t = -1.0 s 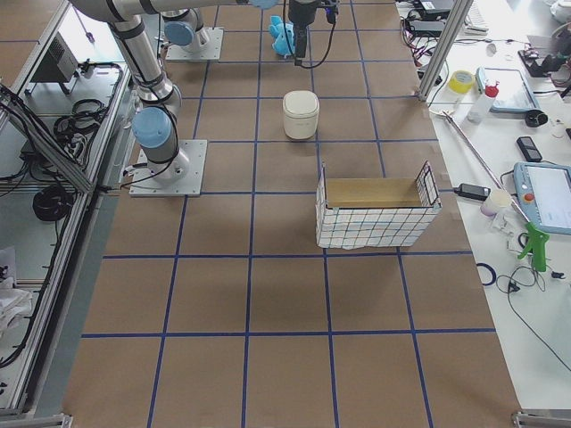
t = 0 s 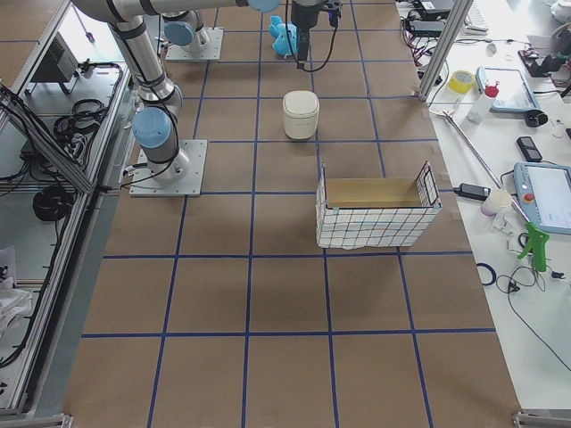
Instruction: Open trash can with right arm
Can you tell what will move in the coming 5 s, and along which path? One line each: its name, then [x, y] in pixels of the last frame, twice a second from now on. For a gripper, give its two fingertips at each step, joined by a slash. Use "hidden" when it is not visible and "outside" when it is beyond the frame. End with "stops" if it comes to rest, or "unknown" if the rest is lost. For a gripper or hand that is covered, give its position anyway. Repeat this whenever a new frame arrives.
black robot gripper: [300, 69]/[300, 67] [301, 71]/[301, 69] [302, 73]/[302, 71] [302, 74]/[302, 72] [302, 74]/[302, 72] [302, 74]/[302, 73] [302, 75]/[302, 73] [303, 75]/[303, 73] [304, 76]/[305, 74] [303, 82]/[304, 80] [301, 91]/[302, 89]

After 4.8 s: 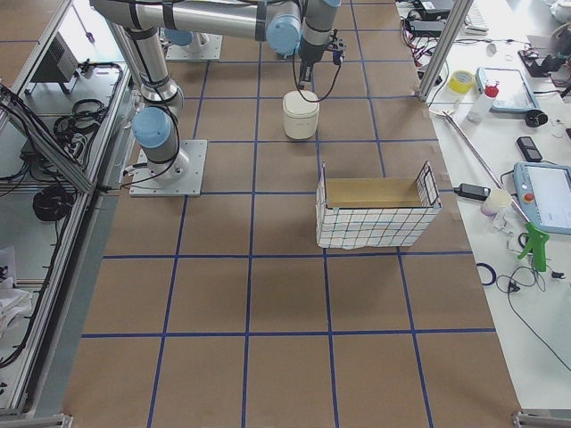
black robot gripper: [302, 87]/[302, 86] [301, 96]/[301, 94] [300, 101]/[301, 99] [300, 106]/[301, 104] [300, 108]/[301, 106] [300, 110]/[301, 108] [300, 111]/[301, 110] [304, 104]/[305, 102] [308, 96]/[309, 94] [313, 87]/[314, 86] [312, 81]/[313, 79]

